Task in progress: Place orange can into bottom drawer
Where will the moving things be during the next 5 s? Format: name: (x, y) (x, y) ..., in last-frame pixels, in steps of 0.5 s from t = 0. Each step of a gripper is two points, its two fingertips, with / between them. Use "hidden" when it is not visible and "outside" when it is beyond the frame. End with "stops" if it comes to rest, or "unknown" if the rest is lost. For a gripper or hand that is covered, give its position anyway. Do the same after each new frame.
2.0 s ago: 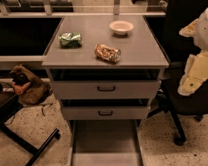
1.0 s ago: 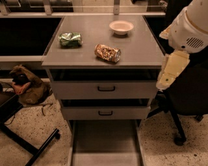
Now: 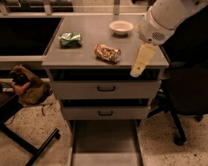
robot gripper: (135, 75)/(135, 29) (129, 74)/(129, 31) (117, 70)/(118, 32) (107, 67)/(109, 33) (105, 67)/(107, 33) (104, 65)/(109, 33) (102, 63)/(110, 33) (102, 63)/(110, 34) (103, 64)/(110, 35) (104, 65)/(111, 38) (104, 62)/(109, 45)

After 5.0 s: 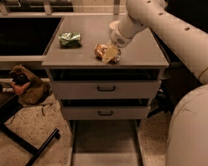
crumpled orange can: (108, 53) (107, 53) (109, 57) (112, 62) (114, 68) (113, 75) (113, 78) (112, 88) (111, 97) (108, 104) (106, 111)
robot gripper: (104, 62)/(109, 45) (105, 60)/(108, 47) (106, 64)/(110, 51) (109, 69)/(112, 56) (111, 75)/(115, 61) (110, 83)/(114, 68) (110, 86)/(114, 70) (109, 96)/(113, 81) (108, 104)/(112, 89) (106, 111)/(109, 96) (103, 118)/(107, 103)

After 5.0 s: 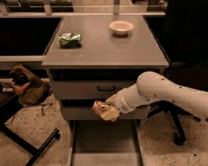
crumpled orange can: (106, 111) (103, 122) (104, 125) (105, 128) (104, 137) (105, 142) (105, 144) (104, 147) (103, 150) stops
robot gripper: (103, 118)/(107, 103) (101, 129)/(105, 115) (102, 131)/(105, 118) (102, 134)/(106, 121) (102, 143)/(106, 130) (103, 148)/(107, 136) (103, 149)/(107, 138) (102, 151)/(106, 141) (101, 154)/(105, 145) (100, 156)/(104, 147) (100, 154)/(104, 146)

